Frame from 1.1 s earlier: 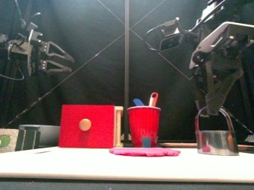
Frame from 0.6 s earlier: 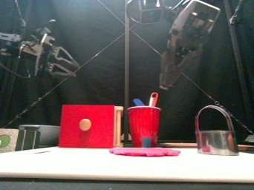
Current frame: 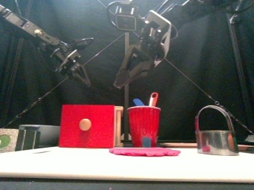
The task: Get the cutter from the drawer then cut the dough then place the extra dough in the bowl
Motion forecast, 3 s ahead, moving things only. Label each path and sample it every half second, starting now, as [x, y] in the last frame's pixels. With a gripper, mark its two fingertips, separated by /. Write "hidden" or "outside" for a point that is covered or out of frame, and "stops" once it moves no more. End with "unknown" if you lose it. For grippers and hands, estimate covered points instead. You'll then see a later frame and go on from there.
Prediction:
robot's left gripper: [88, 80]/[90, 78] [95, 95]/[96, 94] [107, 107]/[108, 107] [103, 113]/[103, 113] [100, 119]/[100, 118] stops
robot's right gripper: [123, 77]/[123, 78] [100, 93]/[101, 93] [84, 109]/[85, 110] [79, 112]/[80, 112] [80, 118]/[81, 119] [81, 116]/[82, 116] [74, 108]/[75, 109]

